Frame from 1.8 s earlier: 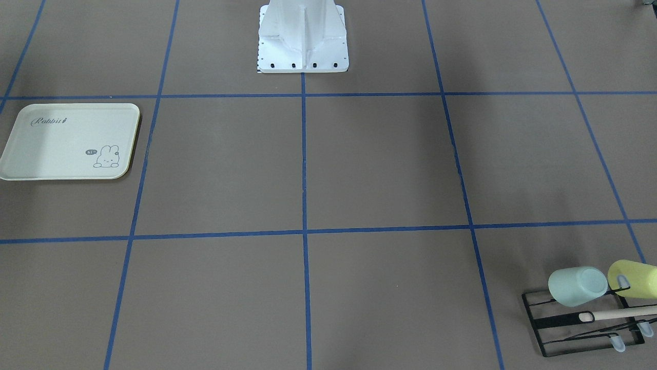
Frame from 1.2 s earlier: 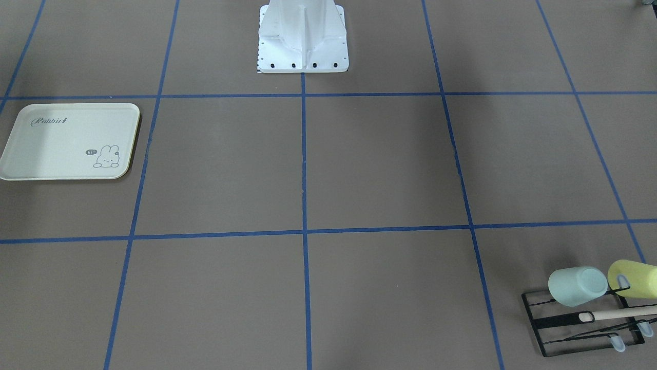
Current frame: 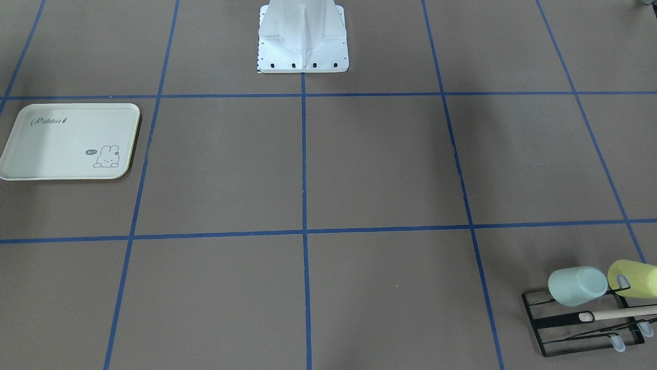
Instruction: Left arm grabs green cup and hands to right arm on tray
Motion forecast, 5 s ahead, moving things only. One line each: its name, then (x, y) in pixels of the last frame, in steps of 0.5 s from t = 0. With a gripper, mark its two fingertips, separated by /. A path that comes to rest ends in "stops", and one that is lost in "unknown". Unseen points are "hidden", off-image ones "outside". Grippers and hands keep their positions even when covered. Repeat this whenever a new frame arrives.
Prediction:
pale green cup: (577, 286) (577, 286) (577, 286) (577, 286) (577, 286) (577, 286) (577, 286) (573, 286) (579, 287) (590, 288) (599, 284)
robot's left gripper: outside outside outside/(637, 220) (623, 273)/(581, 270) (602, 282)/(559, 283) (609, 282)/(564, 282) (605, 280)/(561, 279) (596, 278)/(554, 277) (599, 283)/(568, 282) (614, 286)/(582, 285) (621, 274)/(587, 273)
robot's right gripper: outside outside outside (28, 186)/outside (34, 185)/outside stops

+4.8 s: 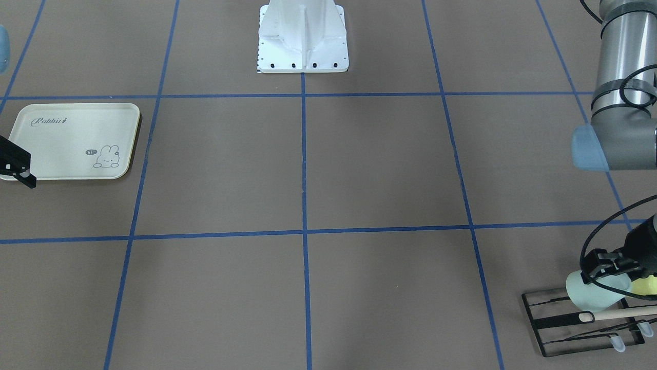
pale green cup: (597, 289) (602, 277) (606, 265) (576, 249) (512, 215) (439, 161) (366, 107) (337, 75) (327, 52) (317, 30) (311, 16)
robot's left gripper: (617, 279)/(584, 279) (640, 265)/(604, 265) (647, 253)/(611, 252) (608, 242)/(576, 242) (514, 200)/(487, 200) (426, 144)/(402, 140) (373, 98)/(353, 87) (344, 62)/(326, 48) (338, 49)/(321, 34) (333, 27)/(315, 9) outside
robot's right gripper: (34, 184)/outside (34, 184)/outside (38, 185)/outside (63, 178)/(18, 196) (92, 154)/(59, 175) (150, 113)/(133, 142) (193, 62)/(194, 102) (234, 13)/(250, 57) outside/(276, 41) outside/(280, 28) outside/(288, 8)

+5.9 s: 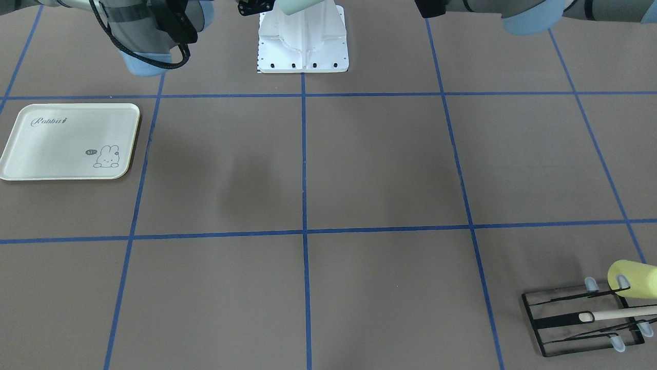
pale green cup: (302, 0) (301, 0) (301, 1) (290, 15) (264, 46) (205, 99) (137, 151) (34, 195) (12, 178) (3, 150) (32, 139)
robot's left gripper: outside outside outside outside outside (399, 51)/(377, 20) (500, 108)/(476, 81) (632, 143)/(593, 123) outside/(642, 139) outside/(646, 116) outside/(648, 107)
robot's right gripper: outside outside outside outside (257, 35)/(257, 37) (182, 112)/(181, 114) (103, 169)/(101, 170) (36, 191)/(34, 192) (4, 183)/(2, 183) (7, 145)/(5, 145) (21, 122)/(19, 122)

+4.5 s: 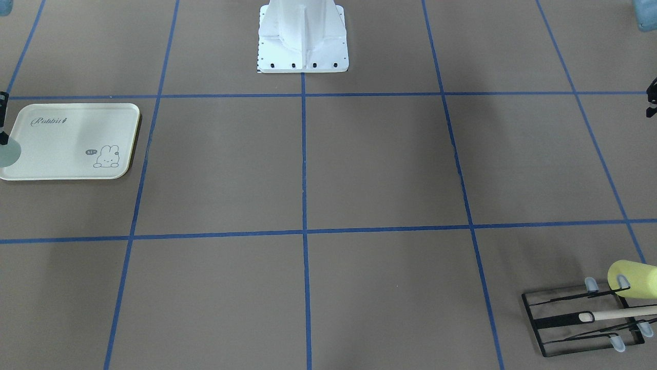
pale green cup: (2, 149) (34, 138) (66, 127) (73, 129) (75, 134) stops
robot's left gripper: outside/(646, 115) outside/(648, 107) outside/(648, 107) outside/(643, 105) outside/(641, 105) outside/(641, 105) outside/(641, 105) outside/(641, 105) outside/(642, 106) outside/(649, 107) outside
robot's right gripper: (7, 143)/(5, 143) (23, 122)/(21, 122) (86, 123)/(84, 124) (101, 129)/(99, 129) (92, 137)/(91, 137) (98, 137)/(90, 138) (105, 131)/(71, 136) (66, 129)/(19, 138) outside outside outside

